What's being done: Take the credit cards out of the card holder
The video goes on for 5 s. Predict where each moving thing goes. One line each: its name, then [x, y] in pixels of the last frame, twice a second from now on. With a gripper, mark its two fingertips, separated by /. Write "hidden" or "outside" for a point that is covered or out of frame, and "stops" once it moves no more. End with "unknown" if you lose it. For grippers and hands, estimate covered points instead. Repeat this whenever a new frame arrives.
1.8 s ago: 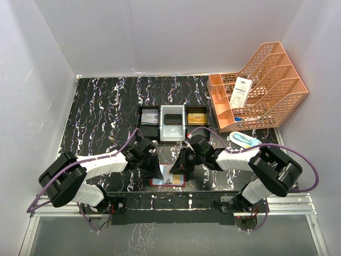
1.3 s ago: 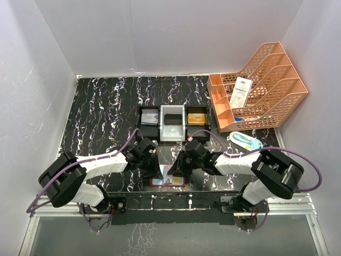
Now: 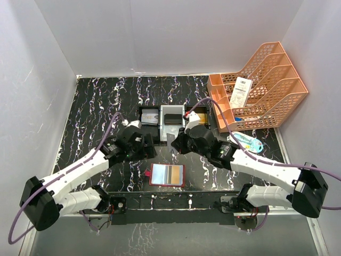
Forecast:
grey credit card: [172, 142] hidden hidden hidden hidden hidden hidden hidden hidden hidden [150, 117]
robot's left gripper: [138, 157]/[156, 154] [108, 145]/[127, 138] [99, 144]/[117, 135] [97, 143]/[115, 134] [96, 144]/[115, 134] [96, 144]/[115, 135] [96, 144]/[115, 135] [97, 144]/[115, 135] [100, 144]/[118, 136] [124, 143]/[139, 139] [150, 156]/[160, 155]
robot's right gripper: [172, 144]/[173, 143] [156, 123]/[157, 122] [149, 116]/[150, 115] [149, 114]/[149, 113] [150, 114]/[151, 112] [151, 116]/[152, 113] [151, 120]/[153, 113] [148, 117]/[151, 109] [153, 110]/[164, 101] [177, 136]/[189, 135] [178, 156]/[187, 160]

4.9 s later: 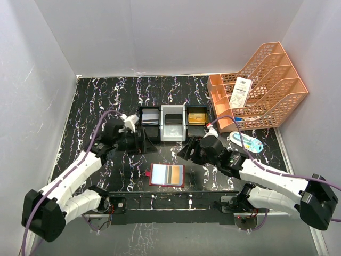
robot's left gripper: [146, 151]/[157, 150] [162, 169]/[170, 168] [163, 173]/[169, 172] [165, 175]/[169, 174] [166, 178]/[168, 177] [165, 177]/[167, 177] [165, 177]/[167, 177] [165, 177]/[166, 177] [164, 177]/[165, 176] [163, 176]/[164, 176] [161, 175]/[162, 175]
robot's right gripper: [178, 154]/[188, 157] [177, 166]/[181, 169] [176, 171]/[179, 173] [176, 173]/[180, 175] [175, 173]/[178, 175] [174, 173]/[177, 175] [174, 173]/[177, 175] [174, 173]/[176, 175] stops

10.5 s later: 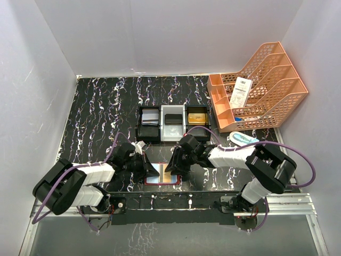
red card holder: [163, 174] [161, 174] [161, 174] [160, 174] [160, 174] [160, 174] [158, 174] [157, 174] [156, 174] [156, 174] [157, 171]
robot's right gripper: [166, 171]/[171, 174] [164, 171]/[169, 174] [163, 171]/[170, 174] [162, 170]/[169, 174] [163, 171]/[169, 173] [165, 172]/[169, 173] [161, 172]/[168, 173] [160, 172]/[165, 174] [159, 172]/[163, 174] [161, 170]/[165, 172] [168, 162]/[173, 164]

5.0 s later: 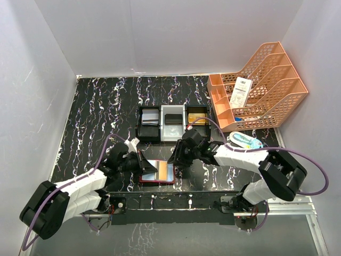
robot's left gripper: [157, 170]/[157, 170] [160, 169]/[160, 169] [159, 171]/[159, 170] [158, 172]/[158, 172] [154, 173]/[155, 172] [148, 173]/[148, 172] [147, 172]/[147, 172] [148, 172]/[148, 172] [148, 172]/[148, 172] [144, 172]/[145, 171] [136, 168]/[139, 167]
robot's right gripper: [168, 162]/[173, 164] [166, 164]/[172, 167] [166, 167]/[171, 168] [162, 168]/[168, 169] [163, 169]/[166, 170] [163, 169]/[166, 170] [160, 169]/[164, 170] [158, 171]/[162, 172] [153, 170]/[157, 171] [144, 167]/[148, 168] [142, 165]/[148, 167]

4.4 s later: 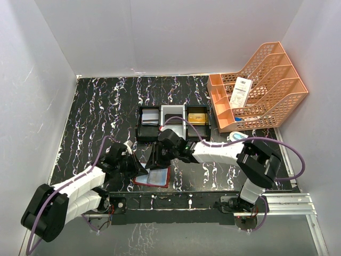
red card holder: [152, 175] [152, 175] [152, 175] [154, 175] [155, 175] [156, 175] stops
robot's left gripper: [146, 172]/[147, 172] [138, 167]/[139, 166] [134, 172]/[140, 169] [137, 172]/[141, 170] [138, 172]/[140, 171] [139, 173]/[141, 171] [139, 173]/[141, 171] [140, 173]/[141, 172] [141, 173]/[142, 172] [139, 174]/[143, 171] [147, 162]/[152, 159]
robot's right gripper: [146, 167]/[150, 168] [140, 165]/[145, 167] [156, 170]/[163, 172] [156, 172]/[163, 174] [159, 171]/[166, 173] [160, 172]/[167, 174] [161, 172]/[168, 173] [159, 172]/[166, 174] [153, 170]/[160, 172] [160, 170]/[167, 172] [161, 170]/[167, 172]

